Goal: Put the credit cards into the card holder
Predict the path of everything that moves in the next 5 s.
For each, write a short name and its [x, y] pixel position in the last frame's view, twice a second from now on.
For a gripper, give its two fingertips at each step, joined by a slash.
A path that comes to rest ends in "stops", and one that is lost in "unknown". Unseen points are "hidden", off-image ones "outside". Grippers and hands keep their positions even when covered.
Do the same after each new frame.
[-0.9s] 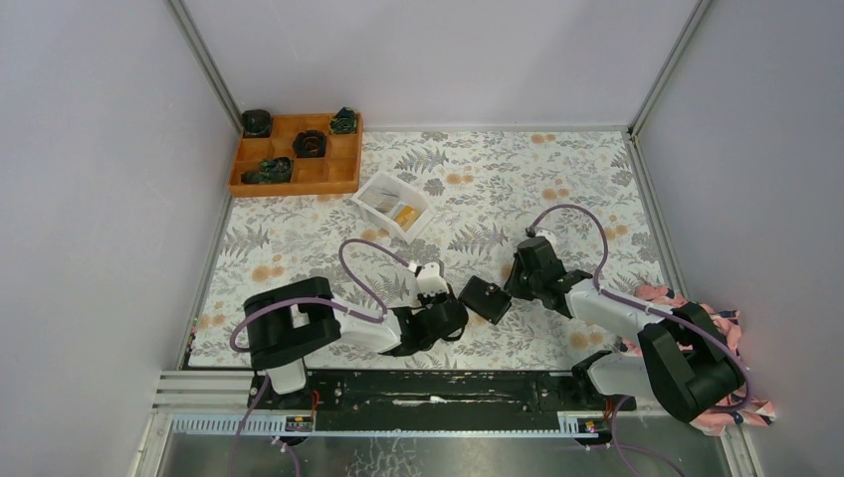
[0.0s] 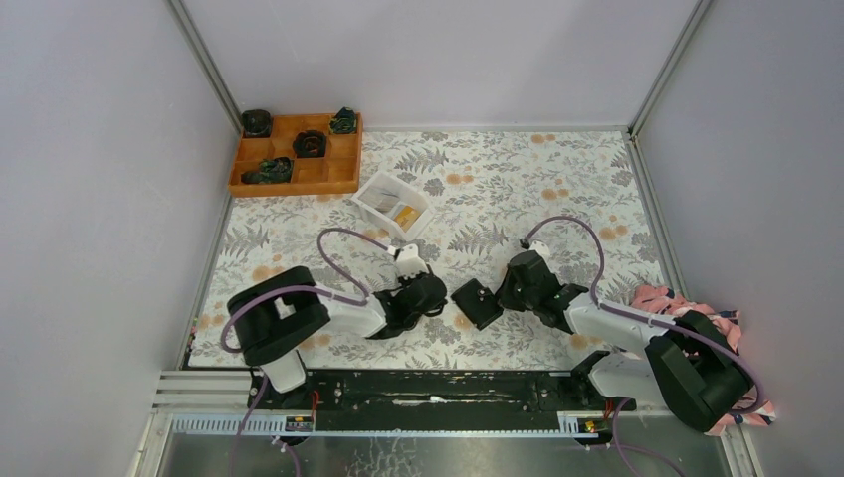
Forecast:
robot's left gripper: [441, 286]/[441, 286] [435, 310]/[435, 310] [444, 317]/[444, 317] [445, 313]/[445, 313] stops
robot's right gripper: [496, 296]/[497, 296] [487, 302]/[489, 303] [498, 296]/[507, 296] [480, 283]/[491, 280] [468, 298]/[479, 292] [472, 301]/[482, 295] [474, 299]/[479, 296] stops

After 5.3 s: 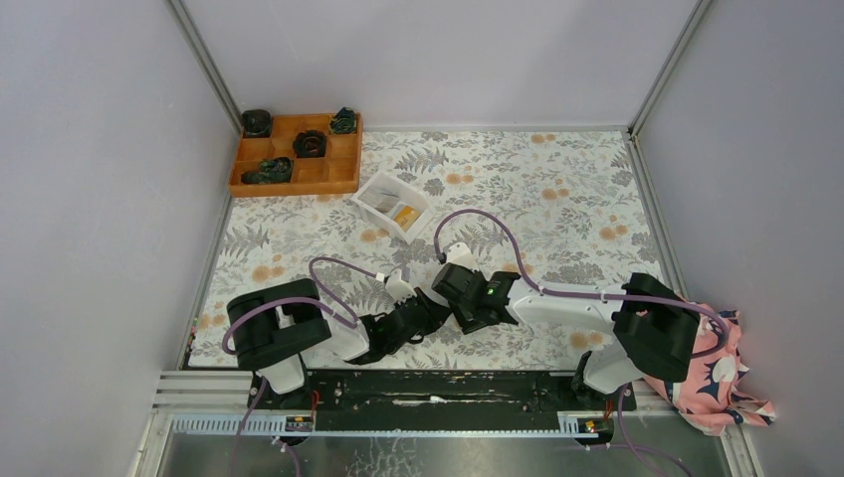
robot's left gripper: [448, 309]/[448, 309] [449, 309]/[449, 309] [449, 309]/[449, 309] [447, 310]/[447, 310] [441, 311]/[441, 311] [453, 297]/[454, 297] [463, 287]/[463, 287] [460, 285]/[461, 285] [439, 292]/[443, 292] [405, 280]/[438, 279] [370, 267]/[405, 263]
robot's right gripper: [474, 300]/[474, 300] [473, 304]/[473, 304] [472, 304]/[472, 304] [472, 303]/[472, 303] [471, 302]/[471, 302] [471, 299]/[471, 299] [465, 299]/[465, 299] [460, 296]/[463, 296] [455, 266]/[465, 265] [501, 249]/[532, 249] [526, 244]/[563, 250]

